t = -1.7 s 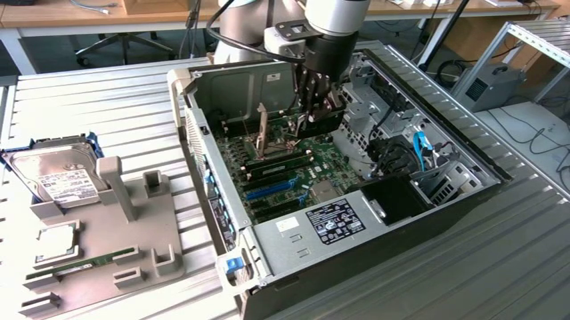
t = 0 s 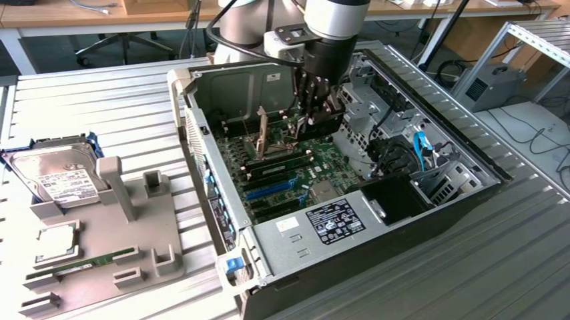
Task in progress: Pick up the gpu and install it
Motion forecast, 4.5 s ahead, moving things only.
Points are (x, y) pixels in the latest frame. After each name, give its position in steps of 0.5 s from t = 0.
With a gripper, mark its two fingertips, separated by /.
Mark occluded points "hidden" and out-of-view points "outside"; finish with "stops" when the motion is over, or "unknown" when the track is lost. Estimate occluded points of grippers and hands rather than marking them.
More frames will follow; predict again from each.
graphics card: (303, 131) (303, 132) (303, 132) (303, 133) (303, 134) (300, 137) (296, 141) (292, 145) stops
gripper: (304, 122)/(308, 128) (303, 123)/(308, 129) (303, 124)/(308, 130) (303, 124)/(308, 130) (303, 125)/(307, 131) (302, 129)/(306, 135) (296, 133)/(300, 139) (294, 137)/(298, 143) stops

